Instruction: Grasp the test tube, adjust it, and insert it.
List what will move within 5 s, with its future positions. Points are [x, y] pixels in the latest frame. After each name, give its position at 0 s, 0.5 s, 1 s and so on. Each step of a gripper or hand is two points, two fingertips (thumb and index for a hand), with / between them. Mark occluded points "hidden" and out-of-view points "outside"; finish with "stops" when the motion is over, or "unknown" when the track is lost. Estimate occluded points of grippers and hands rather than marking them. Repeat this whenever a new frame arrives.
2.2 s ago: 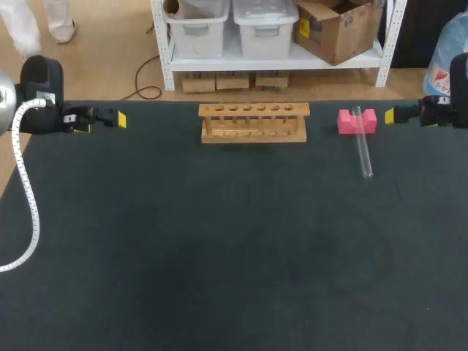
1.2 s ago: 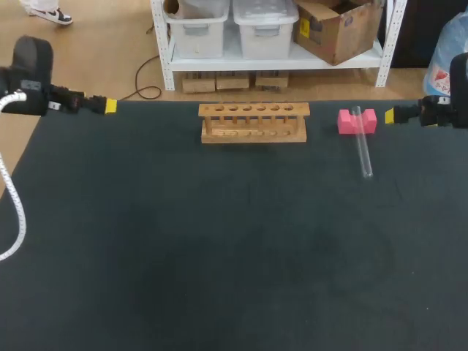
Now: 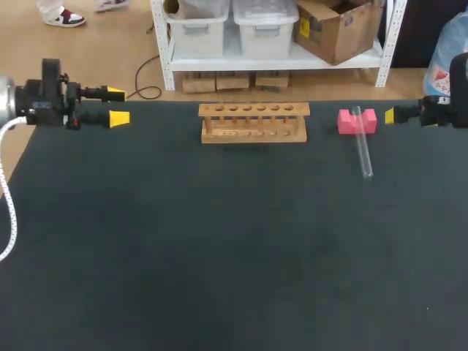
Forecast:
robot's left gripper: [125, 96]/[128, 116] [140, 96]/[142, 116] stops
robot's right gripper: [389, 119]/[423, 122] [389, 119]/[423, 122] [389, 119]/[423, 122] [386, 120]/[421, 119] [380, 118]/[418, 116] [364, 119]/[404, 113] [357, 122]/[399, 117] [351, 132]/[393, 128] [349, 140]/[389, 136] [347, 144]/[384, 138] [351, 144]/[373, 141]

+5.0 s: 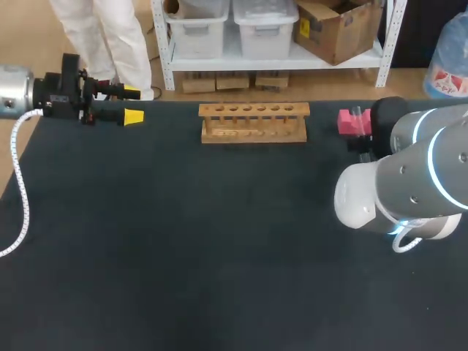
clear glass test tube: [362, 143] [362, 143] [363, 141] [365, 139] [364, 135] [359, 125] [332, 110] [313, 113] [295, 116] [280, 120] [279, 123]
robot's right gripper: [351, 144]/[373, 141] [353, 144]/[369, 142] [356, 144]/[368, 142] [359, 142]/[367, 141] [361, 139]/[369, 138] [354, 126]/[362, 126] [327, 109]/[337, 109] [296, 109]/[306, 108] [280, 116]/[289, 114] [276, 120]/[285, 119] [275, 124]/[284, 123]

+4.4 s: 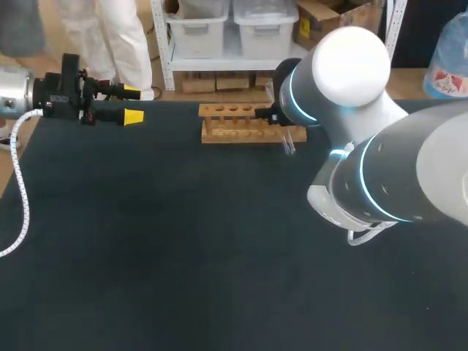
clear glass test tube: [280, 119] [279, 122] [278, 124] [277, 125] [276, 125] [279, 109] [293, 86] [299, 77] stops
human hand: outside outside outside outside outside outside outside outside outside [111, 5]/[106, 12] [237, 39]/[237, 77]
robot's right gripper: [276, 120]/[285, 119] [275, 123]/[284, 122] [273, 126]/[282, 125] [273, 128]/[281, 127] [273, 129]/[281, 128] [273, 116]/[282, 115] [290, 88]/[299, 87] [295, 80]/[304, 79] stops

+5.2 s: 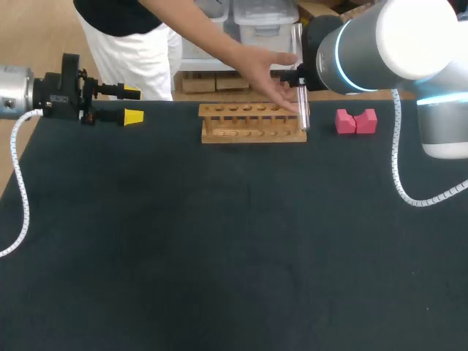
clear glass test tube: [301, 78] [301, 79] [299, 84] [294, 93] [290, 103] [284, 112] [279, 117] [278, 121] [277, 123] [275, 124] [276, 118]
human hand: [297, 59]/[300, 112] [299, 56]/[298, 115] [300, 54]/[298, 117] outside outside outside [36, 6]/[33, 17] [60, 5]/[58, 17] [63, 4]/[62, 16] [56, 5]/[55, 17] [54, 6]/[53, 18]
robot's right gripper: [296, 82]/[305, 81] [296, 82]/[305, 81] [296, 82]/[305, 81] [296, 82]/[306, 81] [287, 100]/[296, 99] [279, 112]/[289, 112] [275, 118]/[284, 118] [274, 122]/[283, 121] stops

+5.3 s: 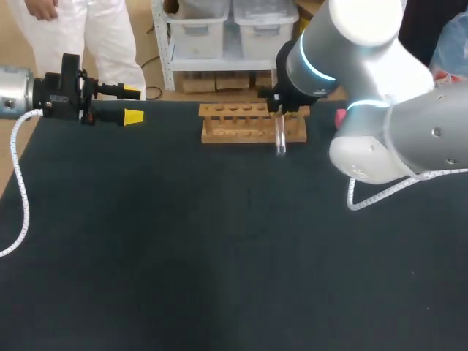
clear glass test tube: [279, 108] [291, 80] [300, 58] [302, 46] [303, 42] [303, 42] [294, 43] [284, 47] [278, 54] [277, 61] [279, 66]
robot's right gripper: [274, 111]/[283, 111] [288, 83]/[298, 83] [296, 59]/[306, 58] [298, 48]/[308, 46] [299, 45]/[308, 44] [299, 46]/[308, 44] [290, 43]/[300, 42] [279, 50]/[289, 49] [272, 56]/[282, 55] [274, 65]/[284, 64] [273, 67]/[282, 67]

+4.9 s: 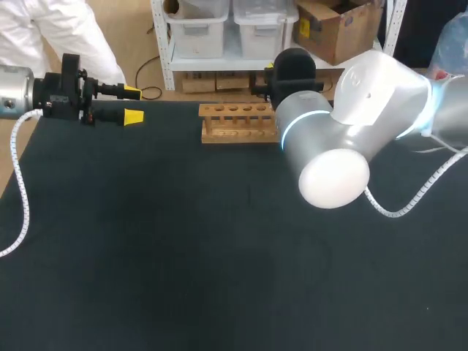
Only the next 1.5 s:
clear glass test tube: [278, 64] [282, 72] [276, 81] [275, 88]
robot's right gripper: [273, 67]/[282, 66] [273, 72]/[283, 72] [271, 81]/[280, 81] [270, 90]/[279, 90]

